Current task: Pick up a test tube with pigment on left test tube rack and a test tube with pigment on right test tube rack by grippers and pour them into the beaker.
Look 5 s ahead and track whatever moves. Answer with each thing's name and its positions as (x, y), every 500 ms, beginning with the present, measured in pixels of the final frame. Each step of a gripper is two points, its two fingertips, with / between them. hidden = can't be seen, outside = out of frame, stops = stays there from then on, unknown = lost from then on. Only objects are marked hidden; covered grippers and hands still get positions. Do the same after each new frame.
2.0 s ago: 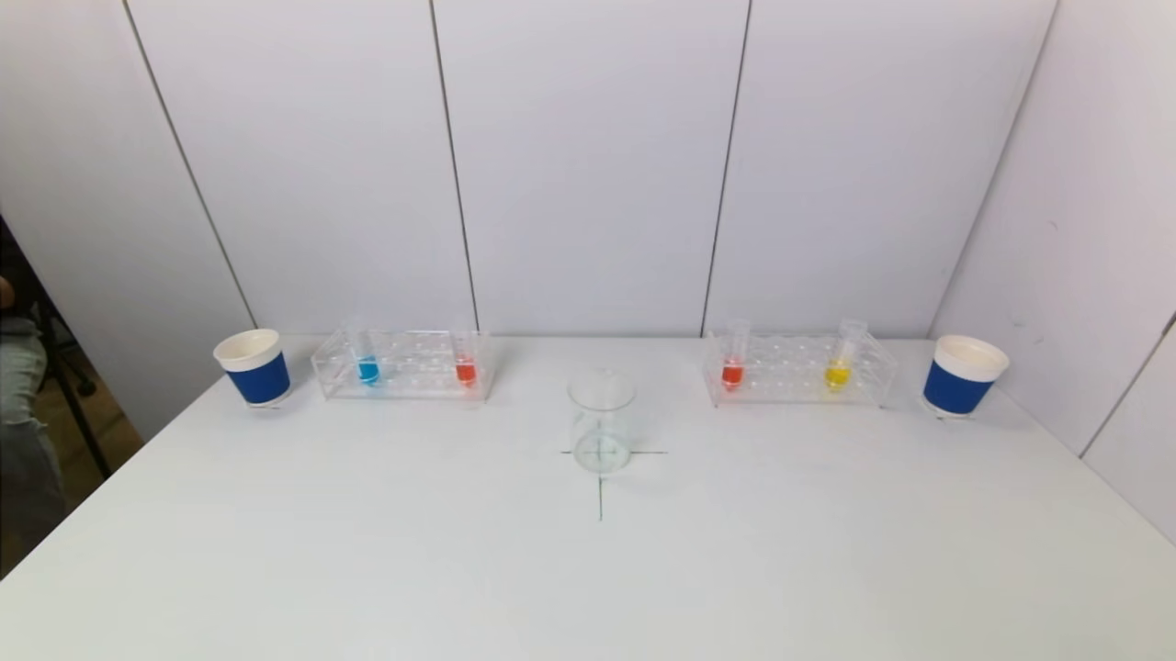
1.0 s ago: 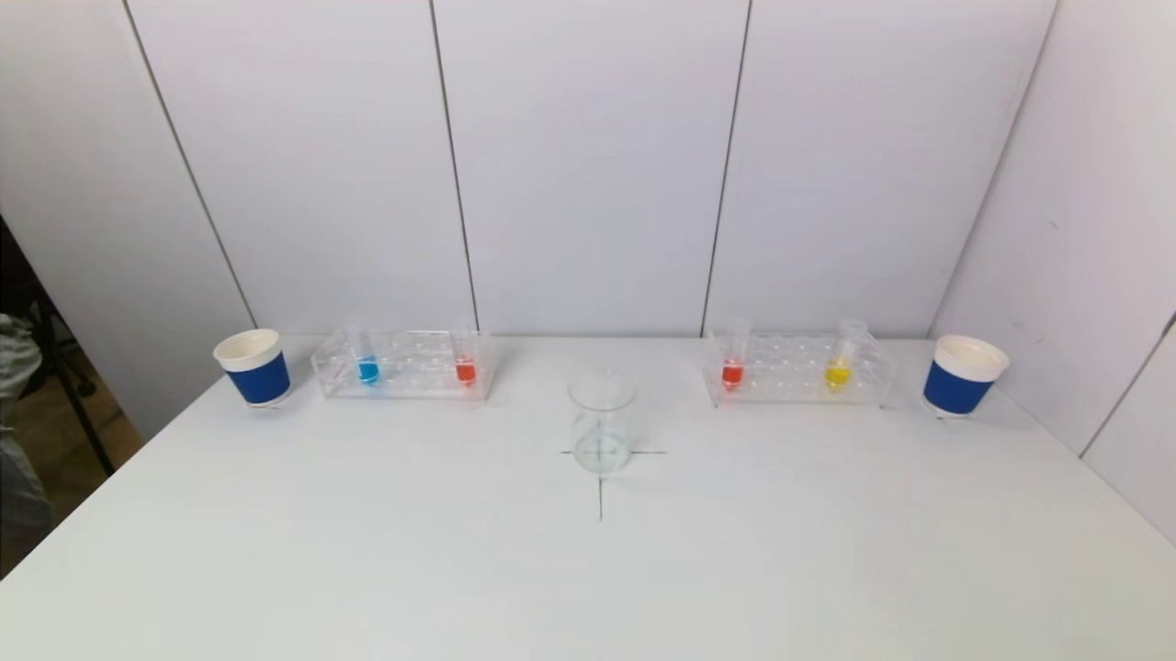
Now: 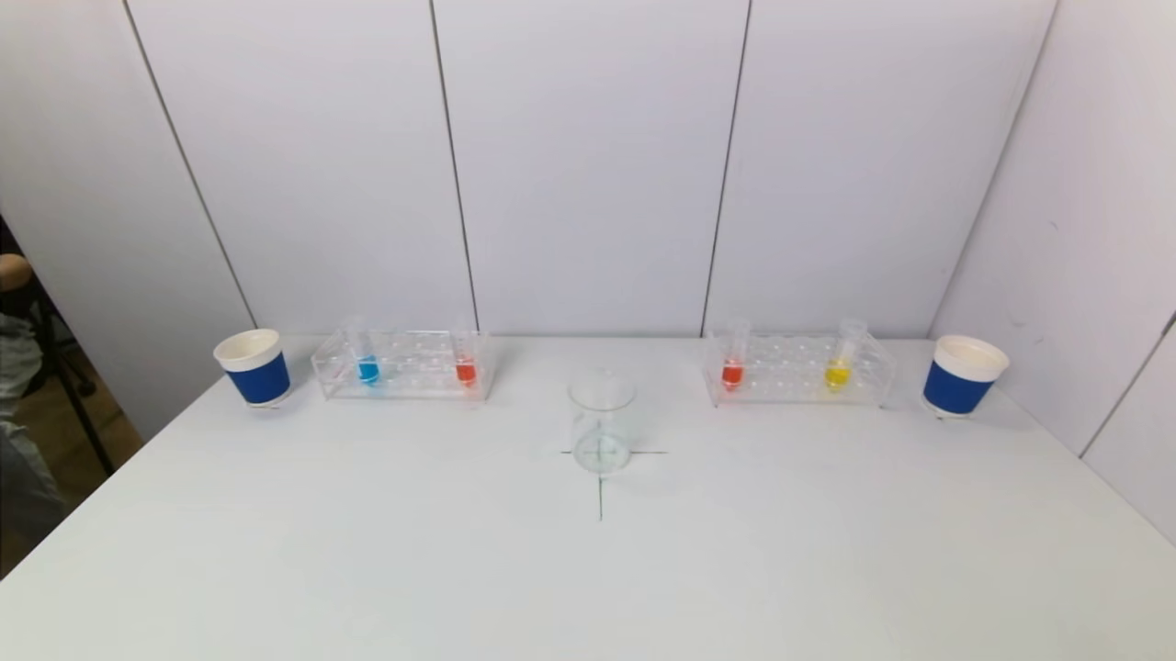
robot's left gripper: outside outside outside/(127, 296) (134, 278)/(249, 282) (229, 297)/(321, 301) (271, 318)/(350, 322) (293, 340)/(366, 343) (303, 342)/(372, 345) (305, 341)/(374, 344) (306, 338)/(374, 342) (308, 330)/(376, 334)

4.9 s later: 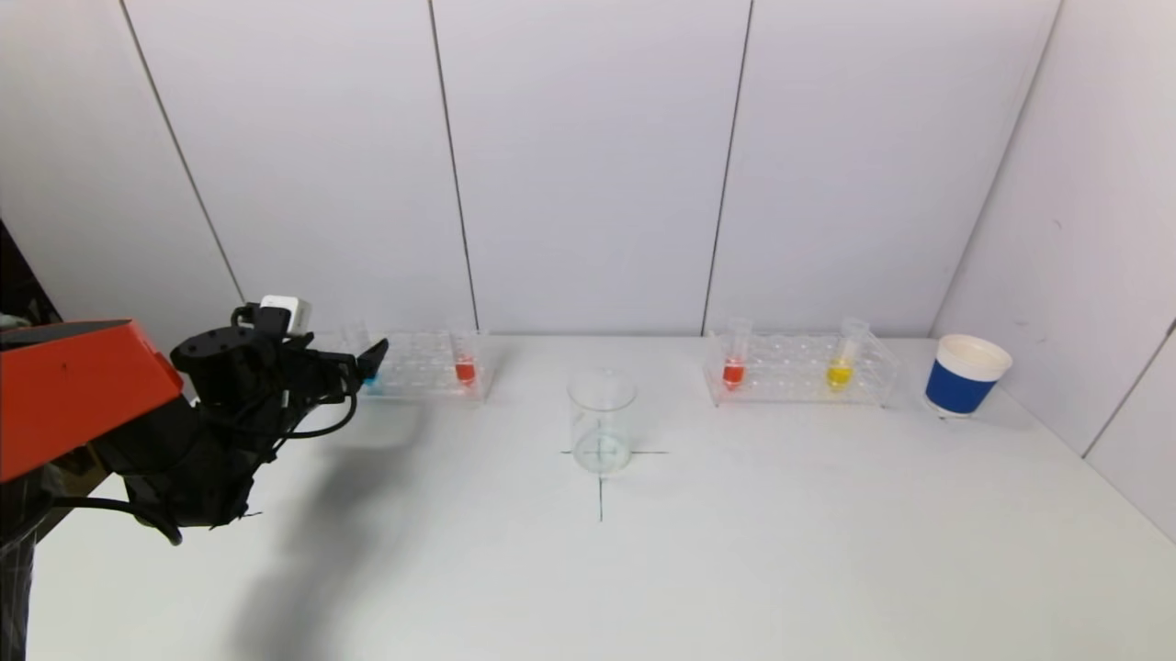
robot's left gripper: (308, 331)/(376, 335) (311, 328)/(378, 331) (315, 327)/(381, 331) (317, 322)/(383, 326) (317, 319)/(383, 323) (319, 319)/(384, 323) (319, 318)/(384, 323) (323, 318)/(382, 322) (344, 320)/(360, 321) stops

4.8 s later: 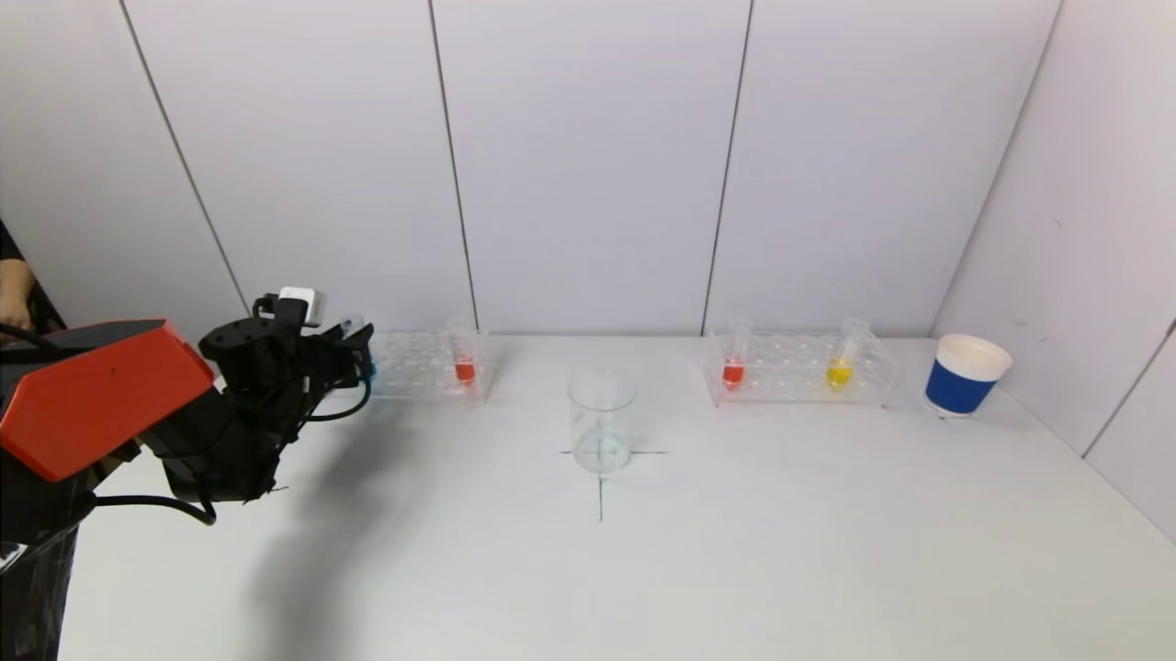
test tube with blue pigment: (362, 353) (357, 339) (360, 301) (363, 262) (378, 232) (427, 229) (475, 226) (529, 258) (554, 288) (562, 313) (563, 322)
robot's left gripper: (344, 319)/(359, 320) (340, 306)/(355, 307) (330, 275)/(345, 276) (331, 226)/(347, 227) (357, 179)/(374, 181) (404, 151)/(422, 153) (465, 172)/(483, 178) (543, 215)/(557, 224) (569, 245)/(579, 259) (579, 280)/(585, 297) (581, 297)/(585, 316)

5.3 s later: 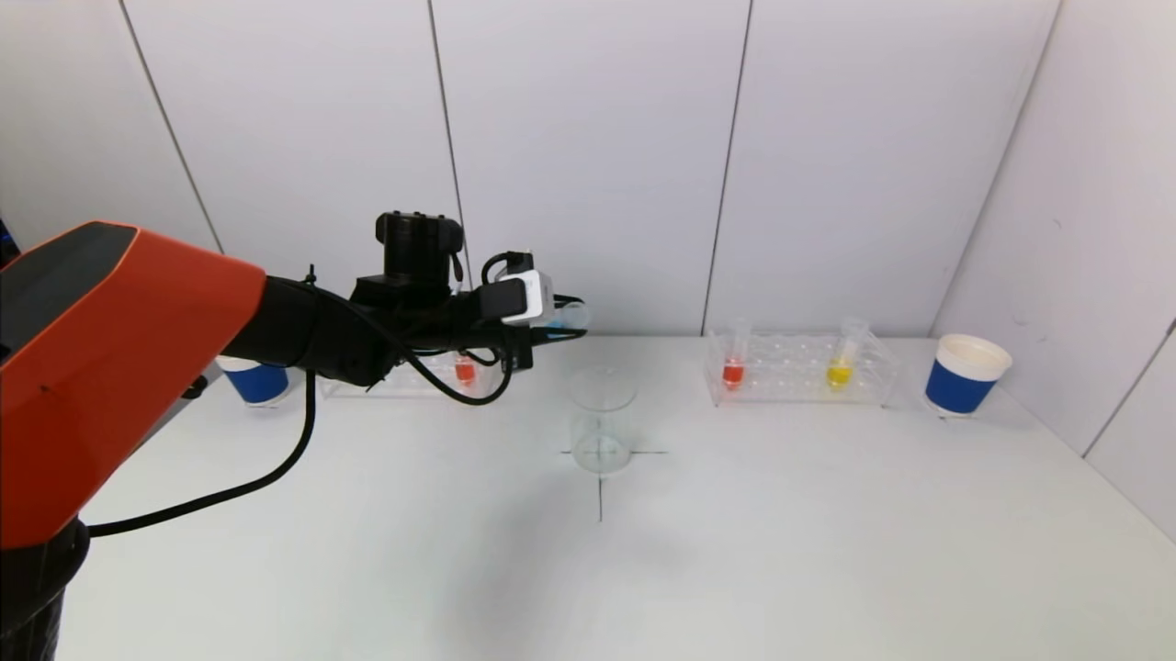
robot's left gripper: (579, 298)/(582, 317) (582, 301)/(584, 320) (586, 303)/(586, 322) (593, 301)/(592, 319) (603, 310)/(601, 328) (603, 315)/(601, 333) (601, 314)/(599, 332) stops

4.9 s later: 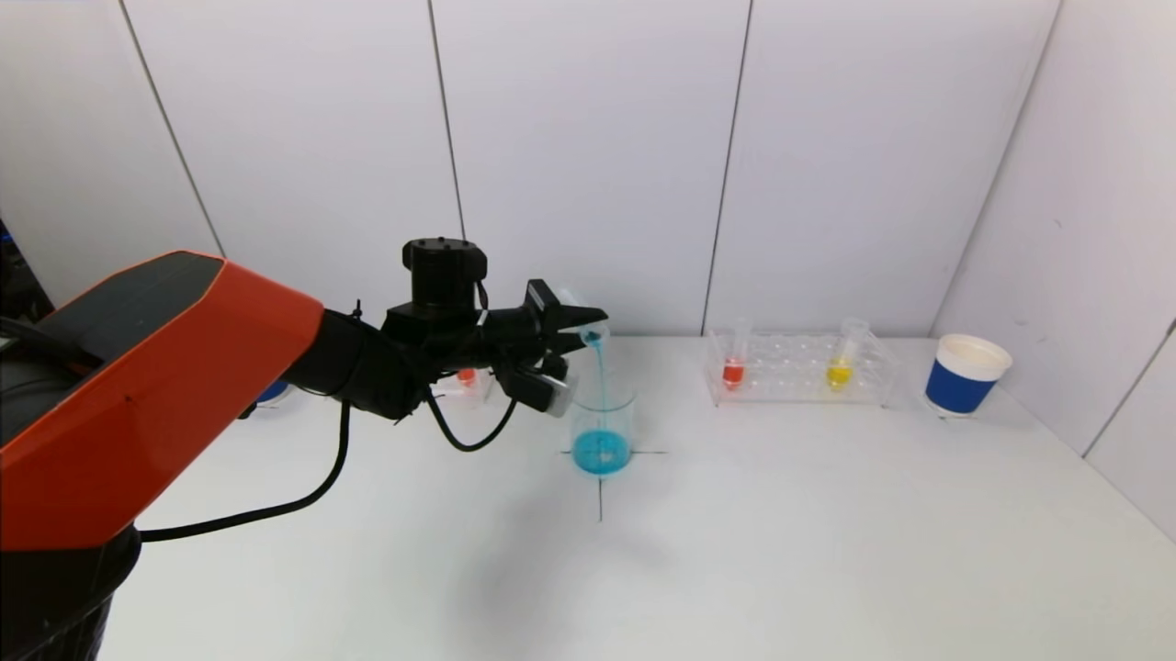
test tube with blue pigment: (581, 319) (577, 314) (577, 314) (573, 300) (546, 259) (483, 178) (352, 130) (258, 154) (211, 207) (192, 243) (223, 281)
robot's left gripper: (602, 309)/(598, 324) (599, 303)/(594, 318) (599, 304)/(594, 318) (603, 306)/(599, 321) (582, 224)/(587, 244) (499, 138)/(516, 152) (343, 67)/(367, 72) (217, 71)/(243, 72) (182, 157)/(206, 155) (159, 200)/(182, 197) (192, 241)/(213, 238)

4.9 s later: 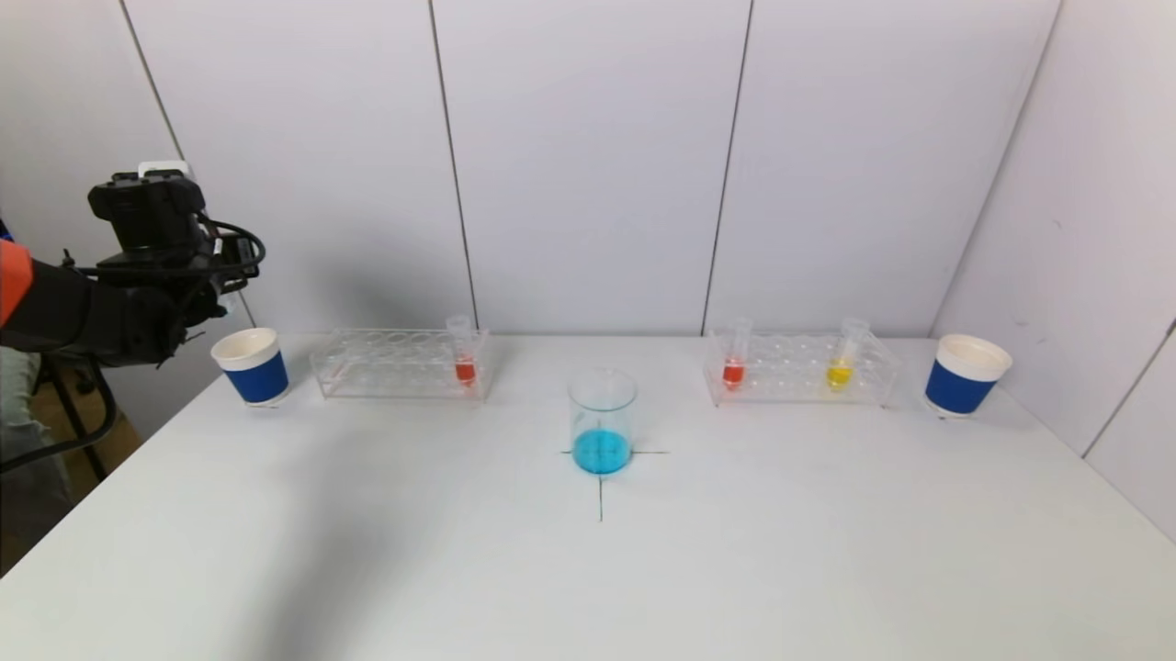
test tube with blue pigment: (220, 277) (239, 305) (254, 328) (260, 338) (261, 340) (263, 345) stops
robot's left gripper: (189, 236)/(209, 233) (205, 266)/(225, 263) (219, 288)/(238, 285) (223, 301)/(242, 298) (224, 300)/(243, 298) (218, 300)/(247, 295) (192, 303)/(270, 291) (188, 301)/(270, 288) (169, 259)/(261, 249) (94, 210)/(214, 202) outside/(79, 250)

